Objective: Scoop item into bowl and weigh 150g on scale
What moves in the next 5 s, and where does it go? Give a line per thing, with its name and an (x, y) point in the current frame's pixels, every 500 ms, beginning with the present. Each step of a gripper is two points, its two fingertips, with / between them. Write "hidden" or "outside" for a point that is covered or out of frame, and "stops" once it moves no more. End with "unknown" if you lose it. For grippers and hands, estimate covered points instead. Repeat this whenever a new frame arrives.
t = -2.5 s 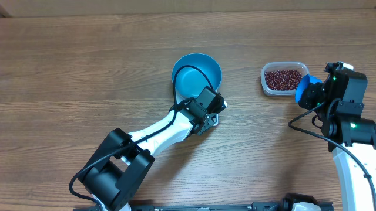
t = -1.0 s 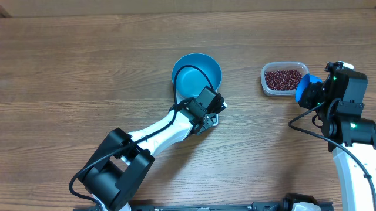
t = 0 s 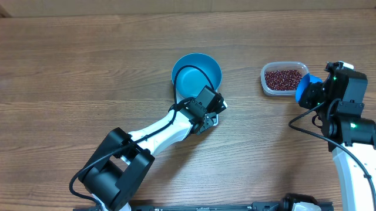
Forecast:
robot's left gripper: (200, 114)/(200, 114) (200, 115)/(200, 115) (205, 114)/(205, 114) (189, 99)/(209, 122) (170, 94)/(195, 113) (155, 93)/(184, 113) (155, 98)/(182, 115) (159, 99)/(186, 117) stops

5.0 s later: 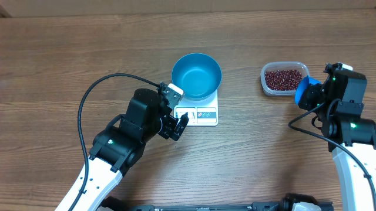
blue measuring scoop: (308, 90) (308, 90) (308, 90) (308, 90) (308, 89) (312, 75) (313, 70) (305, 73) (299, 76) (298, 77) (297, 77)
robot's right gripper: (311, 90)/(311, 90) (311, 90)/(311, 90) (311, 90)/(311, 90) (311, 90)/(311, 90) (311, 90)/(311, 90) (313, 78)/(313, 78) (315, 62)/(315, 62) (306, 66)/(306, 66) (300, 65)/(300, 65) (298, 67)/(298, 67) (296, 70)/(296, 70)

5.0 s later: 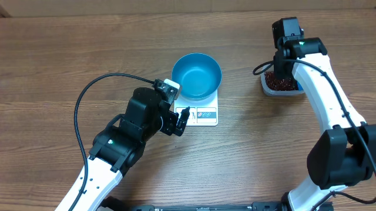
blue measuring scoop: (297, 77) (296, 77) (294, 76) (294, 76) (292, 78) (291, 78) (291, 78) (292, 79) (293, 79) (290, 79) (287, 78)
robot's right gripper: (296, 70)/(296, 70) (295, 68)/(295, 68) (287, 67)/(287, 67) (287, 69)/(287, 69) (287, 73)/(287, 73) (285, 74)/(285, 74) (282, 74)/(282, 74) (283, 73)/(283, 73) (288, 72)/(288, 72) (285, 72)/(285, 72) (282, 72)/(282, 72)

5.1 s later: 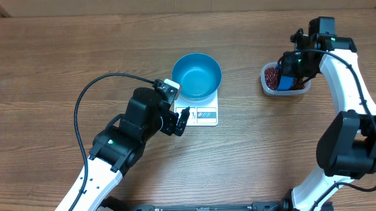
robot's right gripper: (282, 71)/(282, 71) (286, 70)/(286, 70) (287, 70)/(287, 70) (287, 70)/(287, 70) (294, 72)/(294, 72) (293, 74)/(293, 74) (291, 76)/(291, 76) (292, 77)/(292, 77) stops

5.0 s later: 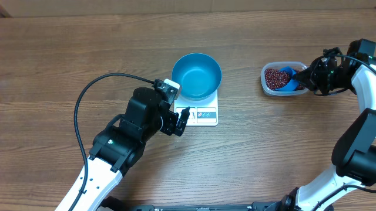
blue measuring scoop: (288, 79) (288, 79) (291, 79) (291, 78) (288, 77) (281, 72) (252, 54) (212, 56) (208, 62) (206, 65) (209, 65)
robot's right gripper: (294, 79)/(294, 79) (297, 80)/(297, 80) (303, 80)/(303, 80) (303, 80)/(303, 80) (301, 76)/(301, 76) (298, 72)/(298, 72) (263, 51)/(263, 51) (221, 57)/(221, 57) (214, 62)/(214, 62) (210, 65)/(210, 65) (211, 66)/(211, 66)

